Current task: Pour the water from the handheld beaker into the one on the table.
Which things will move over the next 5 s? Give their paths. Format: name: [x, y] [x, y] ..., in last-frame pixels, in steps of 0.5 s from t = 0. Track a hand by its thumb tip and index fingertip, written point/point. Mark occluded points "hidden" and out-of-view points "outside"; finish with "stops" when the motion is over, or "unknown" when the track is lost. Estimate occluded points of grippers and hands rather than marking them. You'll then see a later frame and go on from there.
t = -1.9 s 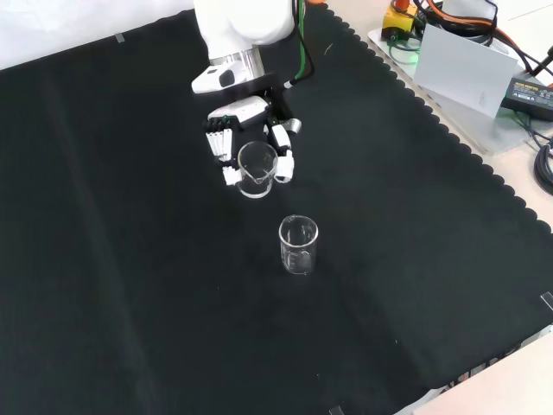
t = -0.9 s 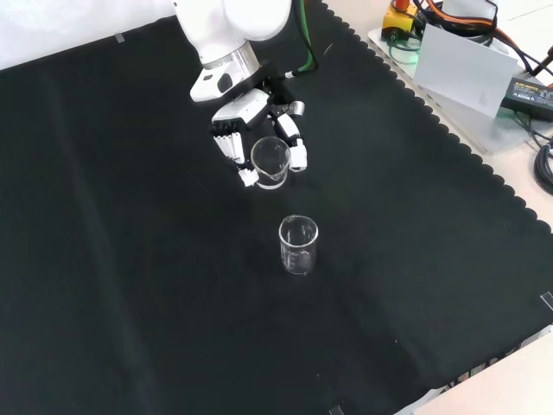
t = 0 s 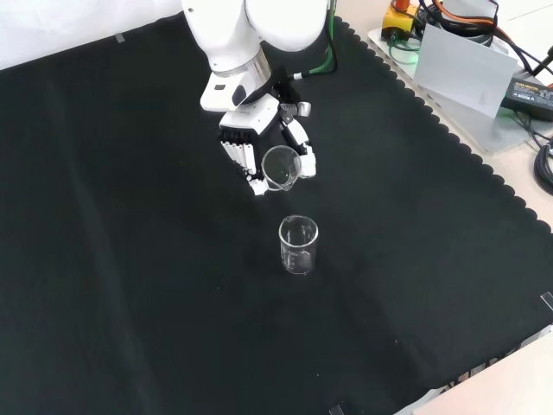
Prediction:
clear glass beaker: [281, 169] [283, 174] [285, 182] [287, 187] [288, 191] [289, 191] [293, 192] [298, 193] [300, 192] [302, 195] [302, 198]
white five-fingered robot hand: [306, 174]/[262, 189] [308, 179]/[264, 196] [310, 186]/[265, 204] [311, 192]/[266, 210] [311, 195]/[267, 213] [312, 195]/[268, 214] [315, 196]/[271, 214] [319, 197]/[275, 216] [321, 196]/[277, 214] [322, 198]/[278, 217] [323, 201]/[278, 220]

